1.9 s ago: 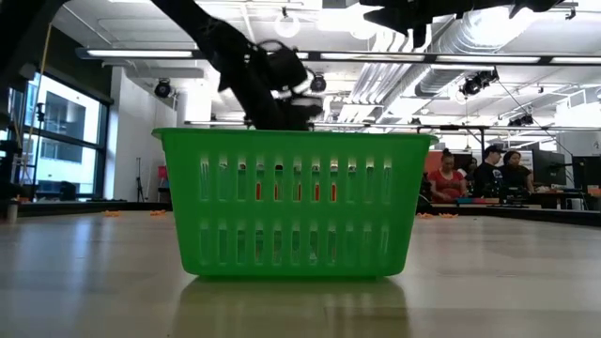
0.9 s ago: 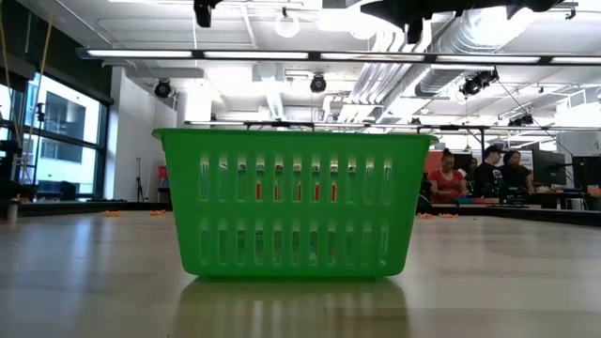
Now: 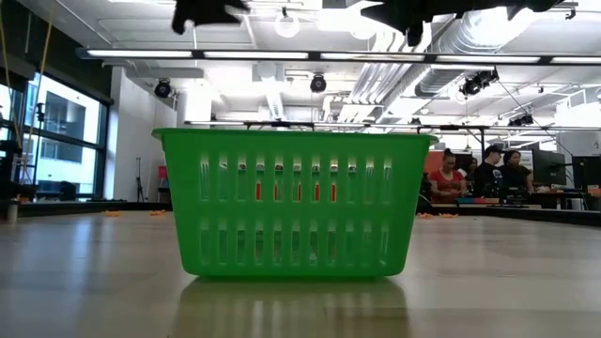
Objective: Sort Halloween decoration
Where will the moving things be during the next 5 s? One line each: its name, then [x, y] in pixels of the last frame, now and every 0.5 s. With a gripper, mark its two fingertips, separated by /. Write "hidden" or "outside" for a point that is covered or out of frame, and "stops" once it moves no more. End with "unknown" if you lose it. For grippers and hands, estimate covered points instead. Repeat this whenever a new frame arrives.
robot's left gripper: [241, 22]/[249, 13] [177, 144]/[186, 144] [157, 200]/[166, 203] [160, 204]/[169, 207] [165, 204]/[174, 207] [166, 204]/[175, 207] [163, 203]/[172, 206] [159, 204]/[169, 206] [152, 201]/[161, 205] [141, 212]/[151, 216] [167, 192]/[178, 193]
robot's right gripper: outside/[361, 13] outside/[361, 15] [360, 8]/[362, 24] [360, 9]/[362, 25] [360, 9]/[362, 25] [360, 9]/[362, 25] [360, 9]/[362, 25] [360, 9]/[362, 25] [360, 10]/[362, 26] [361, 15]/[363, 30] [361, 17]/[363, 33]

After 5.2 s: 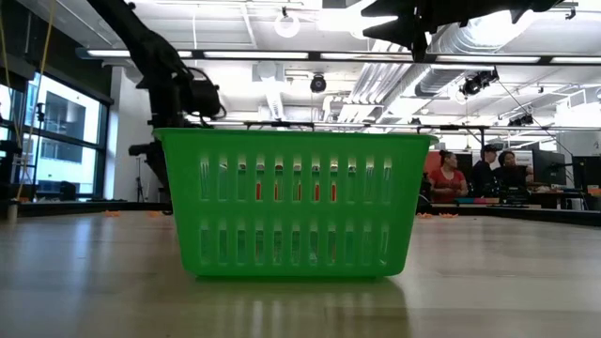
robot's left gripper: [171, 190]/[180, 191] [172, 204]/[181, 206] [168, 204]/[178, 205] [166, 213]/[176, 213] [164, 216]/[174, 216] [165, 216]/[171, 217] [168, 211]/[168, 211] [206, 149]/[206, 149] outside outside [294, 16]/[294, 16]
robot's right gripper: [361, 17]/[363, 33] [361, 17]/[363, 33] [361, 16]/[363, 33] [361, 16]/[363, 33] [361, 16]/[363, 33] [361, 16]/[363, 33] [361, 16]/[363, 33] outside/[361, 15] outside outside outside

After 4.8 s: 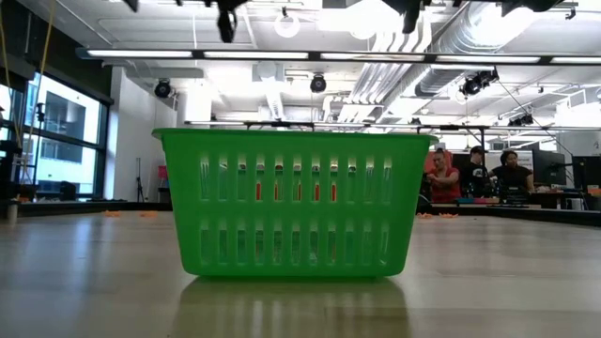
robot's left gripper: outside [311, 88]/[311, 88] [312, 178]/[312, 178] [312, 176]/[315, 175] [305, 49]/[310, 35] outside outside outside [66, 34]/outside outside outside
robot's right gripper: outside outside outside outside outside outside outside outside outside/[362, 8] outside/[362, 11] outside/[363, 18]

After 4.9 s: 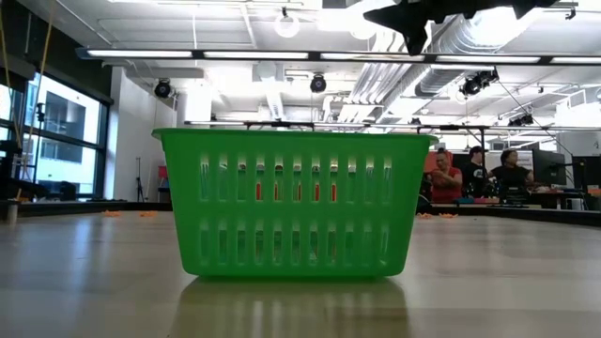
robot's left gripper: outside outside outside outside [207, 6]/outside outside outside [301, 74]/[307, 69] [312, 171]/[319, 169] [304, 186]/[312, 185] [305, 167]/[319, 164]
robot's right gripper: outside/[363, 17] [367, 1]/[364, 21] [367, 2]/[364, 22] [367, 2]/[364, 22] outside/[362, 13] outside outside outside outside outside outside

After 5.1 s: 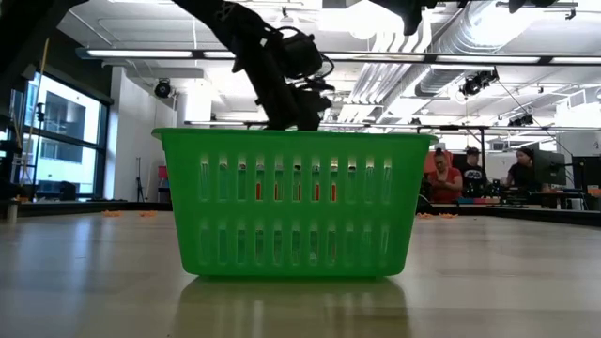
robot's left gripper: [300, 166]/[316, 162] [312, 121]/[320, 117] [314, 128]/[321, 128] [309, 125]/[317, 125] [288, 100]/[294, 97] [249, 19]/outside outside outside [214, 68]/[224, 61] [141, 179]/[151, 182] [138, 211]/[148, 213]
robot's right gripper: outside [361, 52]/[369, 70] [317, 102]/[326, 119] [311, 123]/[323, 136] [313, 110]/[323, 123] [353, 6]/[356, 24] outside outside outside stops

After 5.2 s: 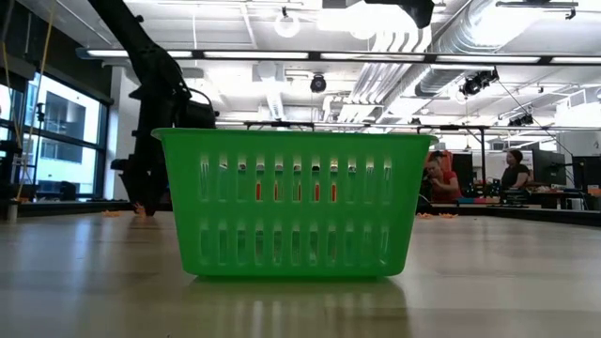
orange spider ring: [141, 210] [146, 202] [136, 215] [136, 215] [134, 215] [129, 215] [148, 198] [223, 77] hidden hidden hidden
robot's left gripper: [136, 215]/[146, 218] [148, 202]/[149, 202] [171, 138]/[171, 138] [128, 188]/[139, 188] [126, 212]/[138, 213] [125, 218]/[136, 220] [155, 198]/[155, 198] [228, 76]/[228, 76] outside outside outside
robot's right gripper: outside/[366, 1] outside/[370, 9] outside/[370, 9] outside/[370, 11] outside/[370, 12] outside/[370, 14] outside/[370, 17] [365, 5]/[368, 22] outside outside outside

